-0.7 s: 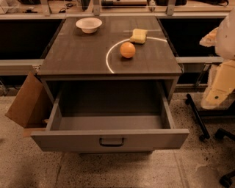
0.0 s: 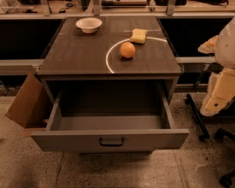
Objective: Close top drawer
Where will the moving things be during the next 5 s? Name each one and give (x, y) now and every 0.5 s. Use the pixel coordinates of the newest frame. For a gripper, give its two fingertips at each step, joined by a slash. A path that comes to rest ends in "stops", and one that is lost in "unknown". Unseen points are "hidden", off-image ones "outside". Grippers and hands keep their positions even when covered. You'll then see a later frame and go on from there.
robot gripper: (199, 50)/(203, 113) (193, 63)/(198, 125) (187, 77)/(193, 137) (182, 93)/(191, 153) (178, 113)/(189, 166) (175, 132)/(183, 169) (175, 146)/(179, 162) (175, 153)/(177, 158) (172, 152)/(174, 156) (166, 147)/(169, 150) (164, 143)/(167, 147)

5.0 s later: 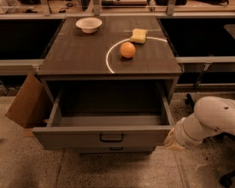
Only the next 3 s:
gray drawer with black handle: (111, 115) (111, 109) (111, 103) (111, 99) (111, 95) (111, 91) (111, 91)
robot gripper: (164, 143)/(167, 147) (163, 134)/(165, 137) (162, 126)/(164, 129) (162, 119)/(163, 123) (160, 114)/(162, 117) (159, 109)/(161, 112) (159, 109)/(161, 113)

